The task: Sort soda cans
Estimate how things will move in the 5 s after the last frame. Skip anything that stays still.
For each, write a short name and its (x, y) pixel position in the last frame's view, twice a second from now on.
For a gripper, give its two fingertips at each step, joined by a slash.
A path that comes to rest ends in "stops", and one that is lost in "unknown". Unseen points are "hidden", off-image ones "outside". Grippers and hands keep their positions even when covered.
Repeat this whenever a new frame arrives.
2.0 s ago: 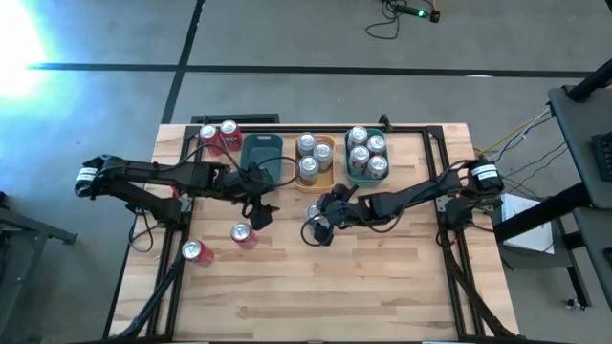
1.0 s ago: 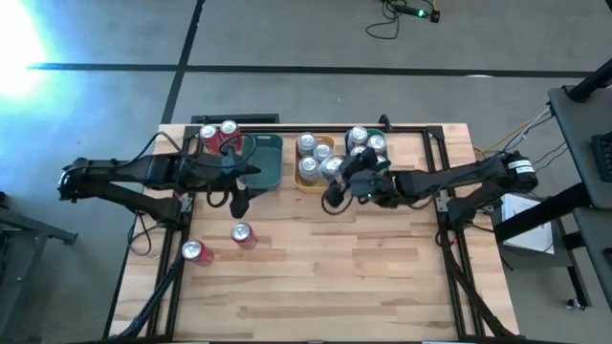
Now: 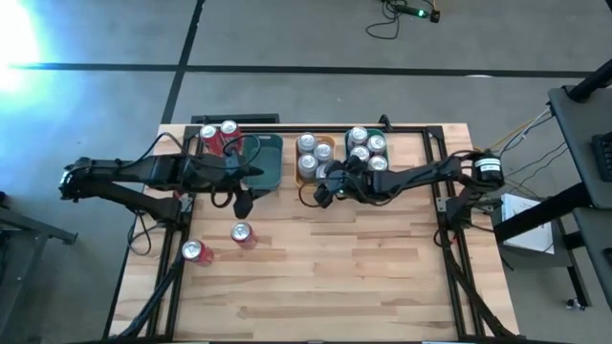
red soda can: (244, 236) (244, 236) (244, 236) (244, 236) (244, 236) (244, 236) (244, 235) (248, 225) (252, 219) (255, 214) (256, 211)
left gripper: (271, 192)/(265, 172) (266, 202)/(263, 181) (262, 211)/(261, 190) (248, 223)/(246, 202) (232, 235)/(229, 215) (222, 234)/(219, 214) (217, 234)/(215, 213) (216, 235)/(214, 214) (225, 232)/(221, 211) (235, 227)/(229, 208) (248, 222)/(238, 204)
right gripper: (320, 187)/(322, 169) (319, 194)/(325, 175) (319, 200)/(327, 181) (300, 221)/(303, 200) (278, 245)/(273, 223) (249, 249)/(249, 222) (241, 246)/(244, 225) (245, 236)/(248, 217) (251, 233)/(255, 212) (258, 232)/(264, 209) (268, 236)/(271, 211)

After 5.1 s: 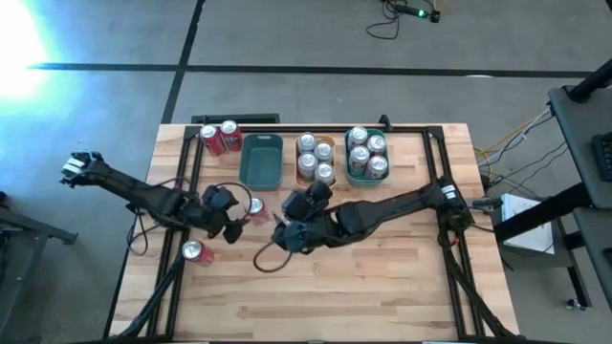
red soda can: (256, 211) (257, 210) (258, 208) (260, 207) (259, 195) (256, 164) (254, 145) hidden hidden hidden hidden
left gripper: (251, 221)/(240, 203) (258, 219)/(248, 201) (266, 216)/(254, 198) (271, 215)/(259, 199) (270, 204)/(260, 188) (268, 174)/(259, 158) (267, 156)/(258, 140) (267, 156)/(258, 140) (267, 156)/(258, 140) (269, 157)/(257, 137) (264, 158)/(253, 140)
right gripper: (272, 238)/(273, 212) (273, 243)/(273, 218) (275, 249)/(274, 225) (278, 255)/(276, 230) (281, 255)/(278, 230) (286, 253)/(280, 227) (289, 253)/(282, 226) (289, 253)/(282, 227) (289, 254)/(282, 228) (291, 260)/(284, 234) (297, 271)/(286, 244)

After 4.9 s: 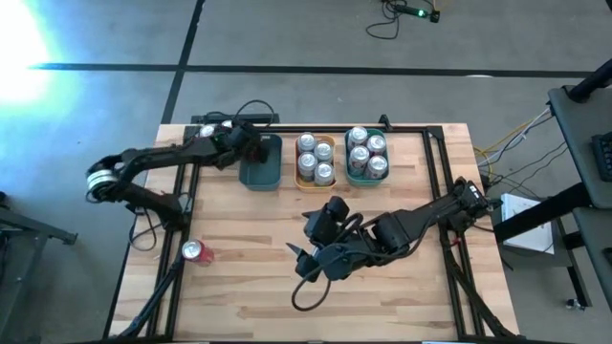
red soda can: (197, 252) (197, 252) (197, 252) (197, 252) (197, 252) (197, 252) (197, 252) (197, 252) (197, 252) (225, 202) (248, 162)
left gripper: (268, 151)/(256, 133) (247, 189)/(239, 168) (225, 229)/(217, 213) (214, 252)/(194, 255) (214, 253)/(192, 259) (215, 253)/(192, 262) (211, 254)/(192, 264) (209, 254)/(193, 263) (209, 254)/(193, 263) (231, 210)/(228, 205) (250, 175)/(258, 159)
right gripper: (296, 269)/(286, 243) (300, 276)/(288, 248) (300, 275)/(288, 247) (300, 276)/(288, 249) (300, 277)/(289, 250) (300, 277)/(289, 250) (300, 277)/(289, 250) (300, 277)/(289, 250) (299, 275)/(289, 247) (304, 265)/(293, 238) (308, 258)/(297, 231)

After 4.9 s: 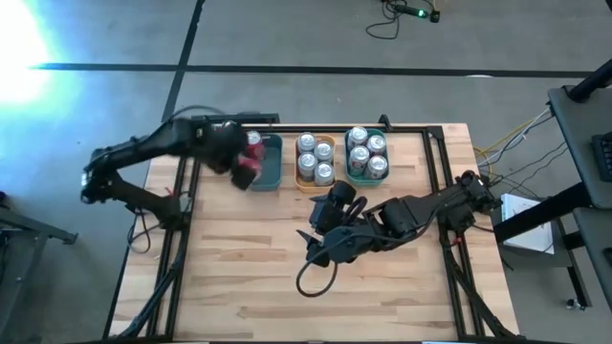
red soda can: (247, 161) (254, 164) (261, 166) (263, 168) (265, 167) (267, 162) hidden hidden hidden hidden hidden
left gripper: (249, 175)/(256, 159) (255, 176)/(264, 161) (261, 178)/(272, 163) (264, 179)/(274, 164) (266, 176)/(276, 162) (267, 171)/(276, 157) (269, 170)/(278, 155) (271, 170)/(279, 154) (272, 169)/(279, 153) stops
right gripper: (307, 257)/(296, 230) (310, 260)/(300, 233) (313, 263)/(304, 236) (313, 268)/(304, 242) (314, 273)/(305, 247) stops

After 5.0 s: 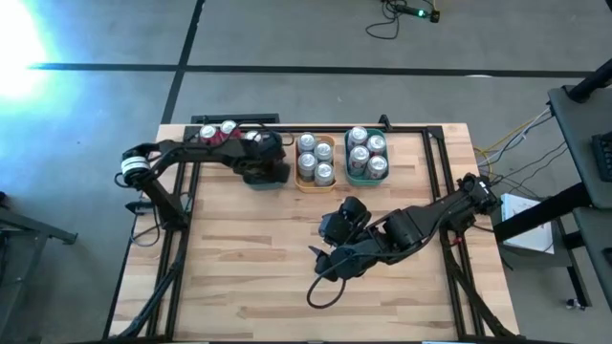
left gripper: (276, 167)/(279, 150) (279, 166)/(278, 148) (273, 172)/(269, 152) (268, 179)/(263, 158) (264, 178)/(260, 157) (275, 173)/(270, 153) (279, 170)/(272, 150) (265, 159)/(260, 140) (247, 146)/(244, 127) (229, 134)/(228, 115) (229, 137)/(233, 119)

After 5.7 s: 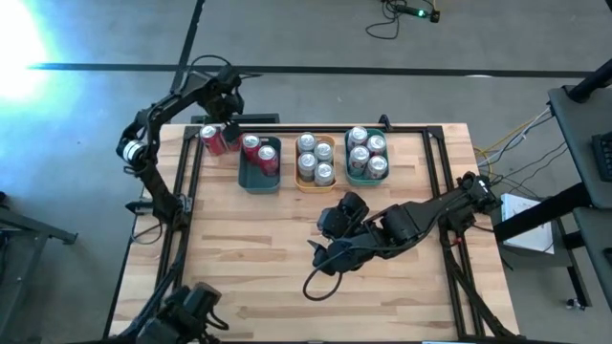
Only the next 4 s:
red soda can: (231, 136) (231, 136) (231, 141) (232, 147) (233, 154) (242, 162) (248, 168) stops
left gripper: (229, 141)/(240, 124) (228, 142)/(240, 128) (228, 148)/(240, 134) (229, 157)/(241, 142) (230, 165)/(241, 149) (240, 174)/(251, 159) (247, 180)/(259, 165) (244, 181)/(263, 167) (241, 176)/(264, 165)
right gripper: (315, 266)/(308, 240) (315, 265)/(309, 239) (317, 262)/(311, 236) (322, 258)/(315, 232) (327, 254)/(319, 228) (329, 257)/(320, 232) (329, 263)/(320, 238) stops

